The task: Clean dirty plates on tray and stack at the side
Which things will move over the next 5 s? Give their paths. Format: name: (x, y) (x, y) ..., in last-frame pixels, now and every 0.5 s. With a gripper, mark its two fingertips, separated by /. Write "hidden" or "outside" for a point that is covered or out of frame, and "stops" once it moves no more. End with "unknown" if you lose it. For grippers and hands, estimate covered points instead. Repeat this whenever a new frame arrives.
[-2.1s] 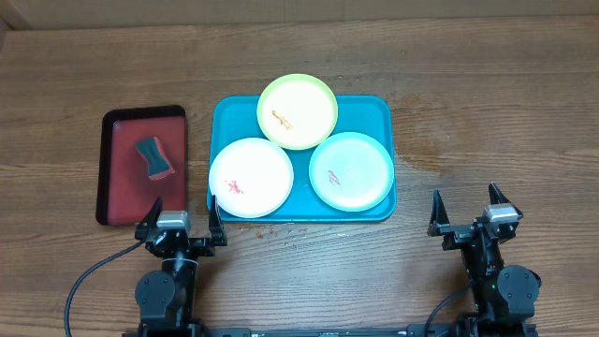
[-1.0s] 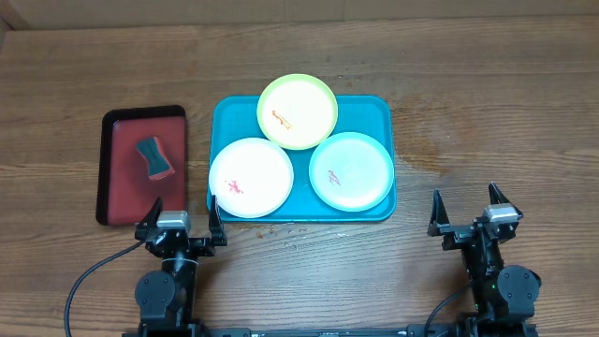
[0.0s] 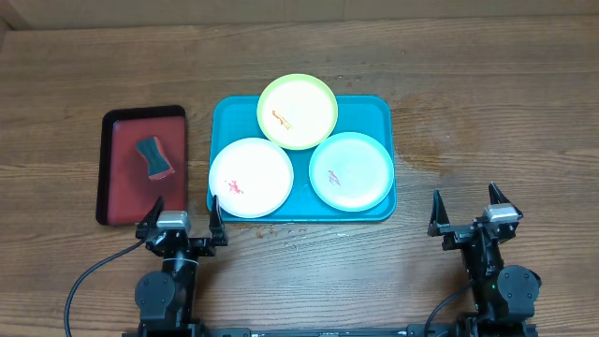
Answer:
robot's left gripper: (164, 198)/(214, 197) (180, 187)/(233, 211) (150, 178)/(212, 194) (139, 98)/(200, 101) (74, 117)/(129, 95) (101, 139)/(147, 118) (125, 164)/(166, 145) (135, 178)/(175, 160) (137, 177)/(175, 159) (144, 178)/(179, 161) (161, 170)/(165, 168)

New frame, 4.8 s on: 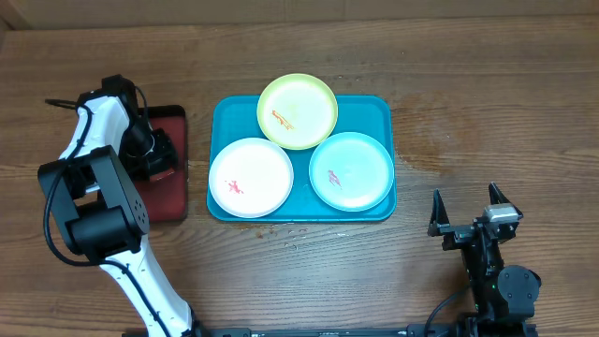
green and pink sponge: (155, 159) (155, 159) (156, 160) (156, 159) (156, 159) (154, 161) (153, 164) (151, 166) (145, 158) (135, 145) (124, 131)
robot's left gripper: (152, 174)/(174, 163) (156, 170)/(169, 164) (139, 158)/(172, 141) (132, 157)/(167, 139) (147, 146)/(154, 143) (132, 170)/(170, 152) (141, 173)/(164, 163) (151, 179)/(159, 176) (131, 179)/(171, 163) (150, 168)/(151, 168) (124, 132)/(124, 132)

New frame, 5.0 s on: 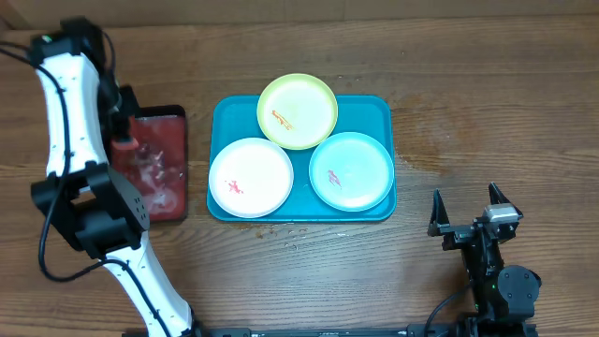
green and pink sponge: (124, 131) (144, 155) (118, 133) (140, 156) (178, 167) (215, 173) (253, 179) (261, 179) stops
robot's left gripper: (124, 132)/(124, 132) (143, 149)/(143, 149) (114, 132)/(114, 132) (152, 169)/(152, 168) (158, 136)/(158, 136) (248, 160)/(248, 160) (252, 180)/(265, 177) (235, 118)/(254, 114) (184, 114)/(229, 97) stops
robot's right gripper: (436, 190)/(488, 184) (436, 190)/(488, 184) (436, 190)/(488, 184) (436, 190)/(488, 184) (436, 190)/(488, 184) (436, 190)/(488, 184) (436, 190)/(488, 184) (436, 190)/(488, 184) (405, 211)/(452, 180) (444, 214)/(510, 174) (409, 145)/(438, 91)

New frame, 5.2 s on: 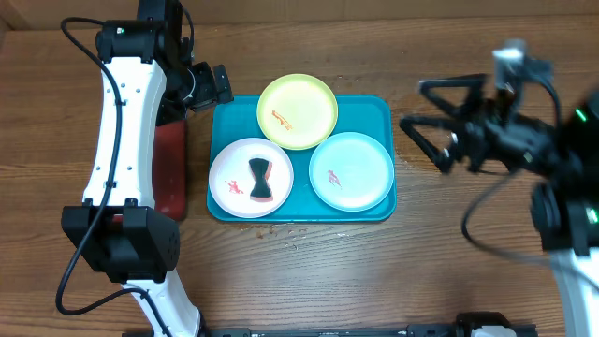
robot's left gripper: (183, 118)/(228, 100) (183, 120)/(228, 103) (181, 129)/(228, 113) (181, 130)/(228, 117) (187, 141)/(229, 129) (189, 145)/(230, 133) (217, 148)/(224, 146) (243, 171)/(255, 168) (254, 175)/(267, 172) (241, 168)/(263, 163) (254, 181)/(274, 177)
robot's right gripper: (394, 118)/(411, 90) (320, 133)/(365, 132) (293, 135)/(319, 134) (283, 158)/(297, 155) (285, 164)/(299, 161) (291, 169)/(298, 168) stops

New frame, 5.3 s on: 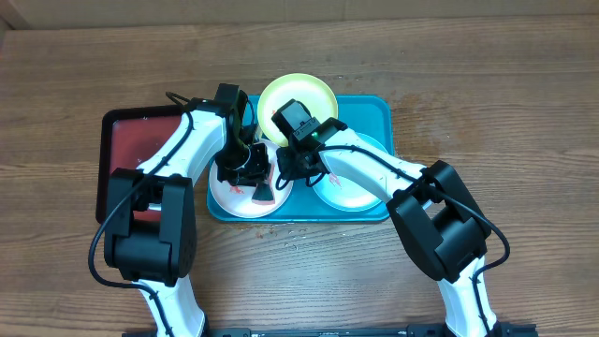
green and pink sponge: (263, 183) (263, 183) (262, 184) (243, 188) (215, 176) (234, 164) (246, 169) (245, 169) (248, 172) (245, 184) (248, 183)
robot's left gripper: (257, 182)/(265, 180) (251, 182)/(264, 179) (253, 185)/(263, 183) (255, 187)/(255, 187) (201, 174)/(201, 174) (238, 156)/(238, 155) (250, 166)/(251, 166) (228, 169)/(228, 169) (253, 166)/(254, 166) (265, 189)/(265, 189) (242, 183)/(242, 183)

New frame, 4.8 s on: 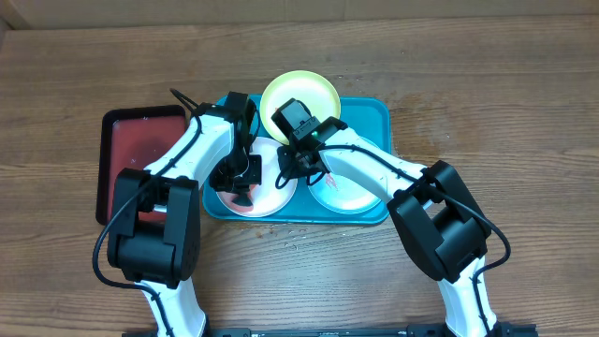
green and pink sponge: (241, 192) (260, 170) (244, 176) (234, 170) (254, 169) (230, 174) (236, 169) (252, 162) (248, 180) (242, 172) (259, 168)
robot's left gripper: (243, 190)/(243, 190) (265, 163)/(265, 163) (257, 183)/(258, 183) (234, 160)/(235, 160) (264, 162)/(264, 162) (221, 172)/(221, 172) (228, 169)/(228, 169) (259, 158)/(259, 158) (245, 189)/(245, 189) (242, 152)/(243, 152) (265, 182)/(265, 182)

